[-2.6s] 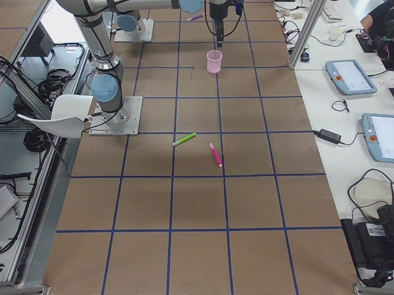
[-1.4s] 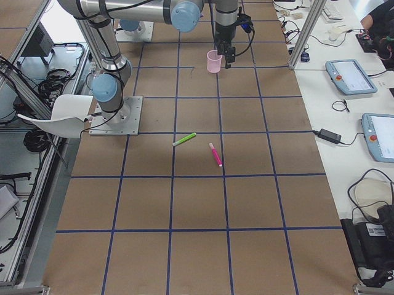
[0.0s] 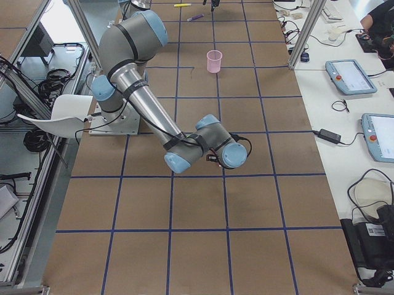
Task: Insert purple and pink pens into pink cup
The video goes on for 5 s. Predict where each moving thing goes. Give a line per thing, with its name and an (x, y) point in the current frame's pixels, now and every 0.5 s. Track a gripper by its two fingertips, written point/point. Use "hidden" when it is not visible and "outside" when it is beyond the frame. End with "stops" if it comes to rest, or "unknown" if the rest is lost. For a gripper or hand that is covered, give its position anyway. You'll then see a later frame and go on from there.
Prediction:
pink pen: (215, 155) hidden hidden hidden hidden hidden hidden (230, 80) (226, 57) (222, 47) (218, 50)
left gripper: (204, 5)/(212, 11) (200, 8)/(208, 14) (199, 10)/(206, 16) (198, 12)/(204, 16) (197, 14)/(203, 17) (199, 14)/(202, 17) (200, 12)/(203, 15) (201, 12)/(203, 14) outside outside outside
right gripper: (214, 162)/(212, 152) (218, 163)/(214, 154) (219, 162)/(215, 155) (219, 162)/(216, 156) (219, 161)/(216, 158) (222, 140)/(221, 138) (228, 108)/(229, 107) (229, 79)/(232, 79) (224, 56)/(228, 56) (220, 45)/(224, 45) (216, 44)/(222, 44)

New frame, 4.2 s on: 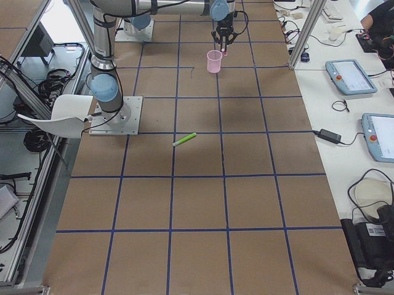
pink pen: (225, 47) (220, 47) (217, 53) (214, 59) stops
right gripper: (222, 45)/(226, 45) (218, 44)/(222, 44) (215, 44)/(223, 45) (211, 45)/(225, 46) (215, 45)/(225, 44) (222, 46)/(225, 42) (225, 47)/(224, 41) (223, 47)/(222, 41) (222, 47)/(220, 42) (220, 49)/(219, 43) (219, 50)/(218, 44)

